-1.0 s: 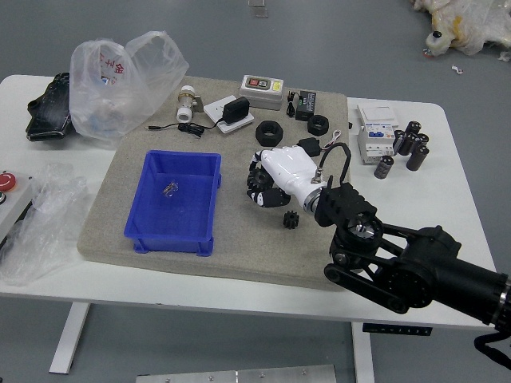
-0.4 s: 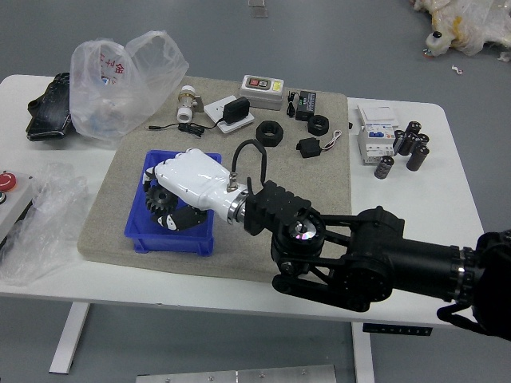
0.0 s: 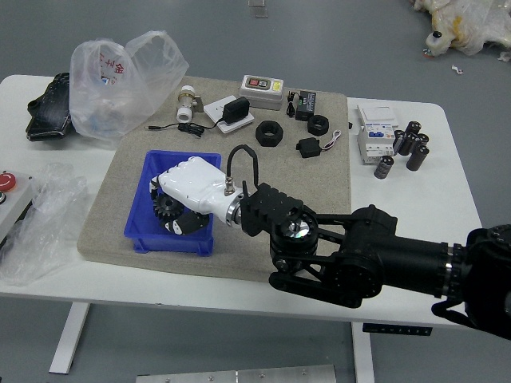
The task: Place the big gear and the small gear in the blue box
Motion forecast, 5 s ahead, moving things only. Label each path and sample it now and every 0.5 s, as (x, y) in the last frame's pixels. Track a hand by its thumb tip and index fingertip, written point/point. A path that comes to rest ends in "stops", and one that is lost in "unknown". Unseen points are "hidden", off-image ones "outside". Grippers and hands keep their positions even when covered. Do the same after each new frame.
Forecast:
big black gear: (168, 207) (180, 207) (180, 208) (168, 223) stops
small black gear: hidden hidden hidden hidden (291, 219) (291, 219) (291, 219) (287, 223) (277, 205) (192, 180) (157, 198)
white five-fingered robot hand: (163, 223)/(154, 195) (176, 221)/(168, 195) (175, 223)/(161, 191) (176, 226)/(152, 184) (209, 172)/(199, 120) (293, 208)/(295, 164) (286, 237)/(287, 196) (285, 232)/(283, 213) (275, 214)/(274, 195) (192, 191)/(186, 169) (157, 209)/(148, 188)

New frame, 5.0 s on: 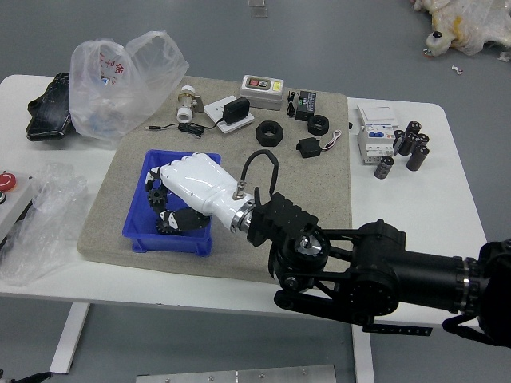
small black gear: (157, 198) (160, 203) (174, 200) (179, 203) (174, 204) stops
white five-fingered robot hand: (157, 209)/(148, 188) (161, 215)/(152, 194) (175, 211)/(165, 191) (180, 215)/(171, 193) (171, 217)/(163, 187) (160, 217)/(154, 150) (159, 182)/(164, 109) (198, 137)/(217, 83) (276, 129)/(289, 101) (328, 135)/(309, 123) (366, 107)/(332, 107)

